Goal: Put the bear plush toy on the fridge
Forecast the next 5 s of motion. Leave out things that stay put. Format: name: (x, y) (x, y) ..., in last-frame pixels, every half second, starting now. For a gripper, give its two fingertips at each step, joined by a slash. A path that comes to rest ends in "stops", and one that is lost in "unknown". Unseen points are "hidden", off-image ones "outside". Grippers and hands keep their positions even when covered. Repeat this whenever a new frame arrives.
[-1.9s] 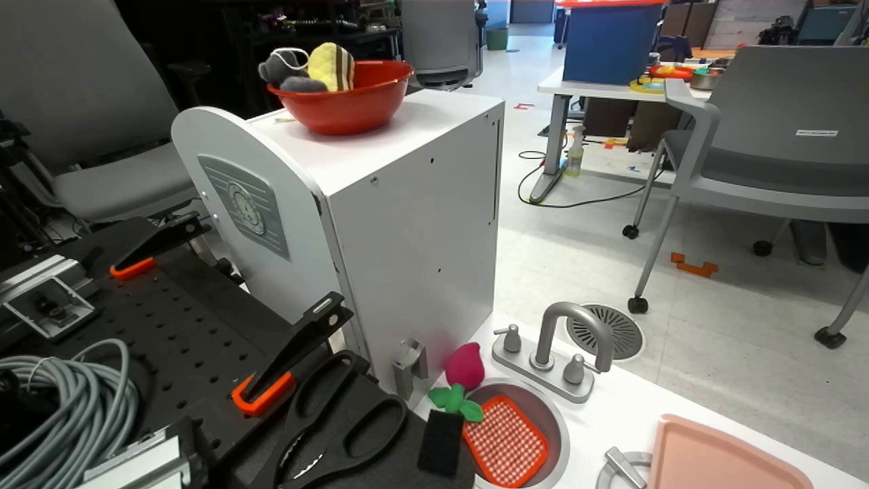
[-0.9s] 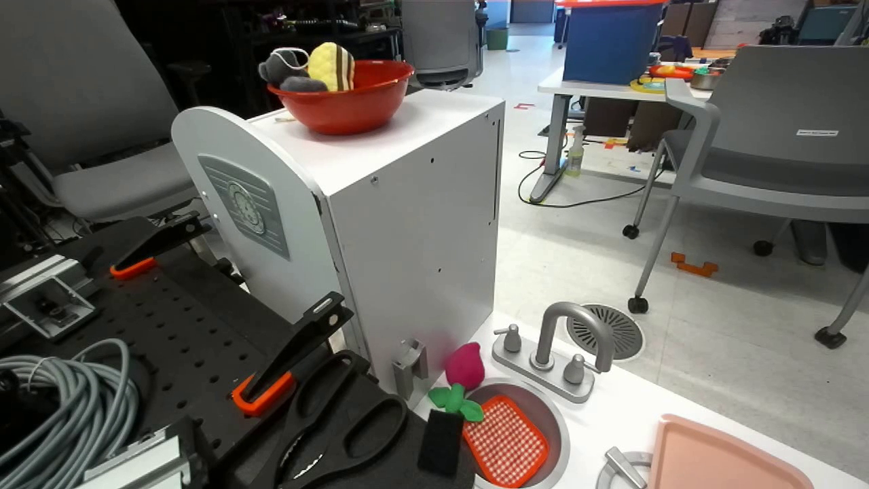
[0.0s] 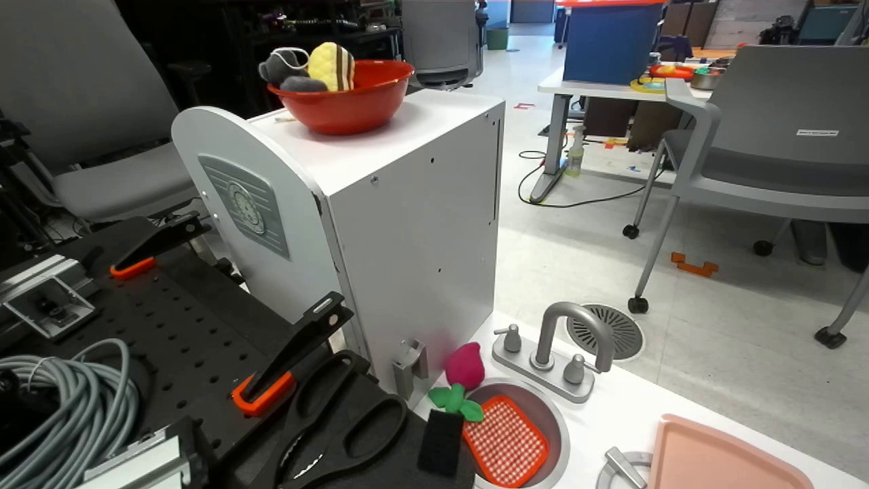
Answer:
robot gripper: outside outside outside (297, 38)/(382, 35) (305, 54)/(387, 52) (311, 61)/(391, 61) (320, 57)/(385, 58) (335, 55)/(371, 55) (347, 52)/(360, 51) (340, 41)/(375, 38) (324, 25)/(390, 19)

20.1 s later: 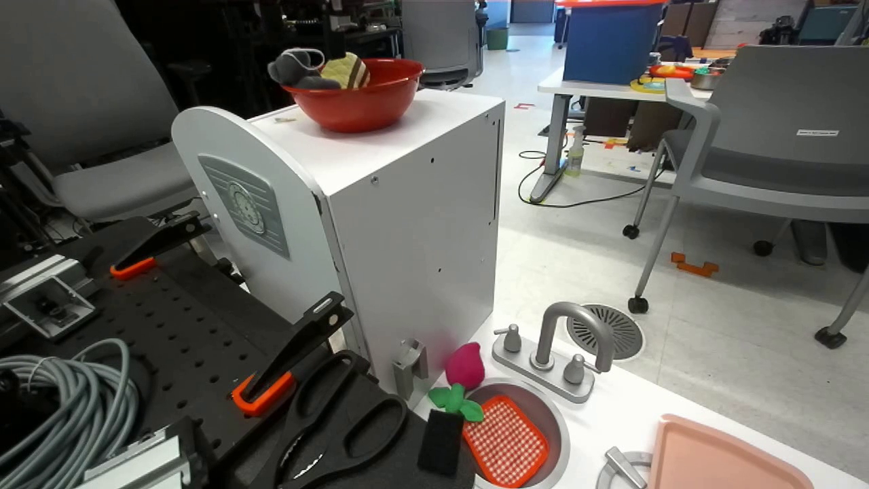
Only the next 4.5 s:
gray bear plush toy: (301, 73) (299, 73) (289, 73) (286, 74) (278, 67) (268, 55) (258, 33) (258, 25) (268, 25) (288, 28)
red bowl: (354, 95) (354, 95) (346, 96) (340, 96) stops
robot gripper: (301, 49)/(339, 60) (286, 58)/(318, 68) (280, 65)/(297, 73) (275, 67)/(287, 73) (264, 58)/(275, 63) (251, 41)/(261, 45) (238, 13)/(247, 16) (235, 2)/(245, 5) (245, 1)/(254, 4) (266, 5)/(275, 7)

